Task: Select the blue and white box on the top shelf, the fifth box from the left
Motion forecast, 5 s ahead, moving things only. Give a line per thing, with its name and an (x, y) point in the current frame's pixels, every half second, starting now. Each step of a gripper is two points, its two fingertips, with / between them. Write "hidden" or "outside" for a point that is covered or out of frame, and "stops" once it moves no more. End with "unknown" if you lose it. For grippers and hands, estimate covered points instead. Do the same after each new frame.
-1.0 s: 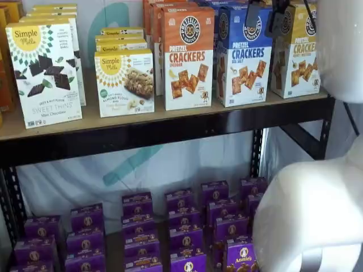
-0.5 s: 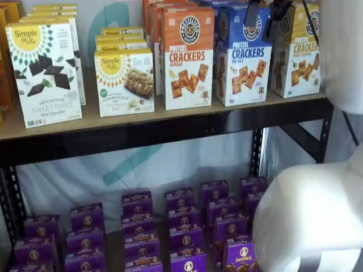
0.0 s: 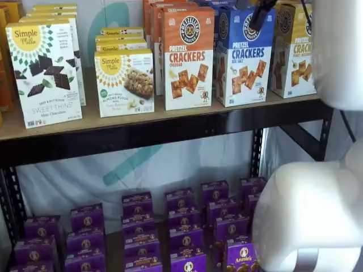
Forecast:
blue and white pretzel crackers box: (245, 56) (245, 56) (245, 56) (245, 56) (245, 56) (245, 56) (246, 56) (246, 56) (246, 56) (246, 56) (252, 56)
robot gripper: (251, 25)/(256, 30) (243, 10)/(248, 16) (242, 11)/(248, 18) (241, 12)/(248, 20) (240, 14)/(248, 23) (242, 15)/(251, 25) (242, 18)/(251, 28) (243, 20)/(251, 29) (243, 22)/(250, 31) (243, 23)/(250, 31) (248, 22)/(255, 30)

